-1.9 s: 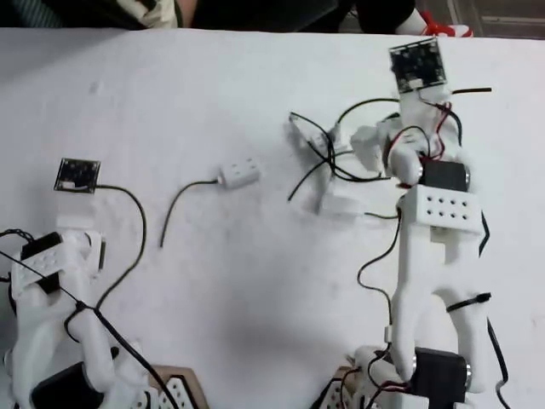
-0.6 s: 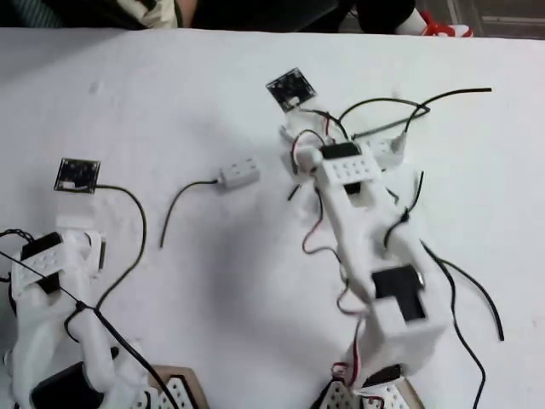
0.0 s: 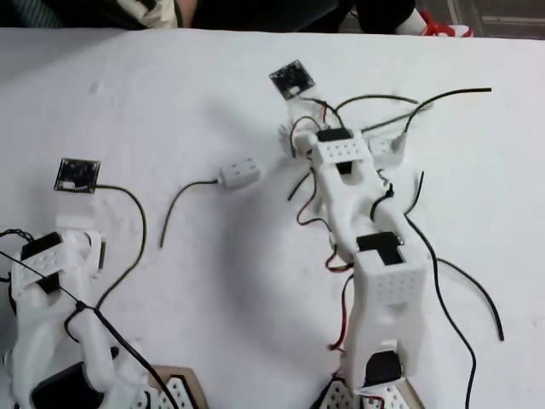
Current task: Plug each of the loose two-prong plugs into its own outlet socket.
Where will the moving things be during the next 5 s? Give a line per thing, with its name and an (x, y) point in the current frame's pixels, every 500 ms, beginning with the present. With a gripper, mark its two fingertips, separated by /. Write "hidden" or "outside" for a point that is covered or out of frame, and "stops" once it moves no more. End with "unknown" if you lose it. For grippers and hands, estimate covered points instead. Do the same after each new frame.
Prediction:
white two-prong plug with black cord: hidden hidden hidden hidden (298, 218) hidden (291, 260) (291, 260) (291, 259) (297, 258) (310, 259)
left gripper: (88, 251)/(99, 251) (88, 251)/(99, 251) (88, 251)/(99, 251) (88, 251)/(99, 251) (88, 251)/(99, 251) (88, 251)/(99, 251) (88, 252)/(99, 252) (89, 253)/(100, 253) (90, 253)/(101, 253) (96, 255)/(107, 255) (108, 259)/(119, 261)
right gripper: (297, 148)/(318, 139) (301, 162)/(313, 154) (302, 159)/(314, 153) (302, 194)/(307, 183) (305, 232)/(303, 217) (311, 273)/(310, 257) (297, 270)/(307, 251) (296, 268)/(316, 251) (292, 258)/(315, 250) (295, 252)/(321, 249) (309, 254)/(336, 249)

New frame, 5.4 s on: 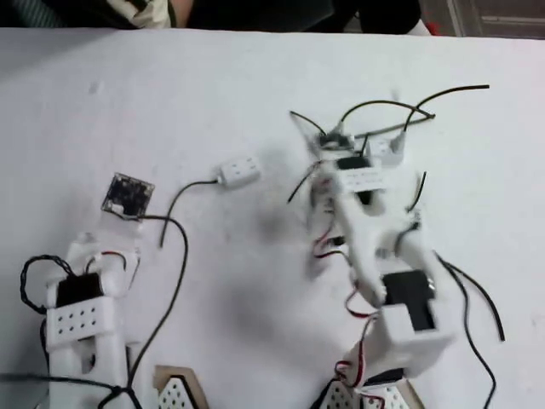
white two-prong plug with black cord: (321, 260) (359, 246) hidden (363, 259) (362, 261) (359, 264) (349, 265) (337, 265) (333, 264) (328, 259) (337, 258)
right gripper: (320, 255)/(347, 250) (352, 247)/(375, 239) (348, 243)/(377, 234) (352, 253)/(379, 244) (352, 264)/(377, 255) (348, 267)/(371, 259) (339, 266)/(359, 257) (329, 268)/(347, 257) (326, 268)/(343, 256) (322, 265)/(337, 253) (315, 260)/(331, 248)

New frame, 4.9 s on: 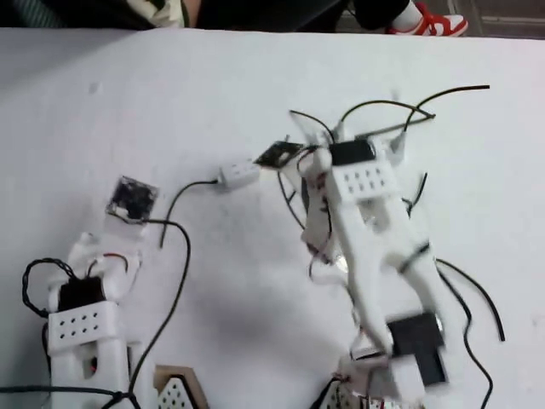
white two-prong plug with black cord: (337, 258) hidden hidden hidden hidden (277, 230) (305, 205) (335, 192) (359, 185) stops
white outlet socket with black cord: (239, 173) (239, 173) (239, 173) (239, 173) (239, 173) (239, 173) (239, 173) (239, 173) (239, 173) (238, 170) (234, 160)
left gripper: (119, 262)/(130, 265) (134, 219)/(146, 222) (156, 189)/(165, 190) (203, 224)/(209, 225) (223, 243)/(229, 248) (180, 205)/(187, 206) (191, 200)/(202, 207) (202, 180)/(215, 194) (218, 164)/(231, 186) (224, 158)/(233, 183) (220, 160)/(230, 178)
right gripper: (328, 262)/(345, 251) (263, 251)/(278, 239) (232, 244)/(250, 234) (212, 267)/(228, 256) (216, 273)/(233, 260) (257, 228)/(277, 220) (286, 196)/(307, 193) (318, 181)/(339, 182) (345, 175)/(365, 180) stops

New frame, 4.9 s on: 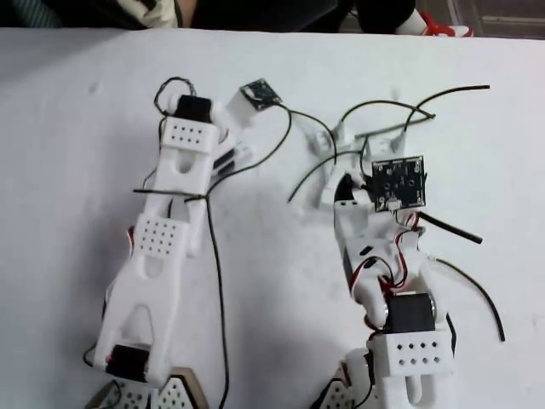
white two-prong plug with black cord: (361, 184) (360, 184) (357, 185) (347, 188) hidden hidden hidden hidden hidden hidden hidden
white outlet socket with black cord: (234, 160) hidden hidden (213, 262) stops
left gripper: (224, 154)/(233, 172) (205, 183)/(216, 204) (197, 232)/(210, 251) (190, 249)/(204, 266) (166, 263)/(180, 276) (131, 276)/(144, 280) (124, 279)/(136, 281) stops
right gripper: (347, 175)/(367, 179) (347, 175)/(366, 179) (344, 175)/(364, 179) (334, 179)/(353, 181) (300, 200)/(318, 198) (250, 234)/(267, 225) (225, 246)/(242, 236) (215, 256)/(231, 245) stops

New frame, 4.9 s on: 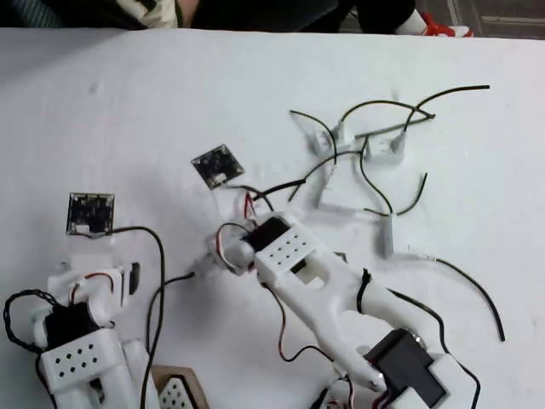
white outlet socket with black cord: (212, 259) (213, 262) (215, 263) (228, 255) (259, 234) (291, 212) (297, 208) stops
left gripper: (124, 279)/(136, 281) (124, 279)/(136, 281) (124, 279)/(136, 281) (124, 279)/(136, 281) (124, 279)/(136, 281) (124, 279)/(136, 281) (123, 279)/(135, 281) (121, 278)/(132, 280) (119, 278)/(130, 279) (140, 278)/(151, 280) (143, 288)/(153, 291)
right gripper: (215, 256)/(233, 247) (217, 261)/(234, 250) (218, 263)/(234, 251) (231, 254)/(248, 242) (263, 231)/(281, 219) (296, 207)/(315, 197) (307, 220)/(326, 212) (314, 242)/(330, 235) (320, 264)/(335, 259) (325, 278)/(336, 273) (329, 289)/(339, 284)

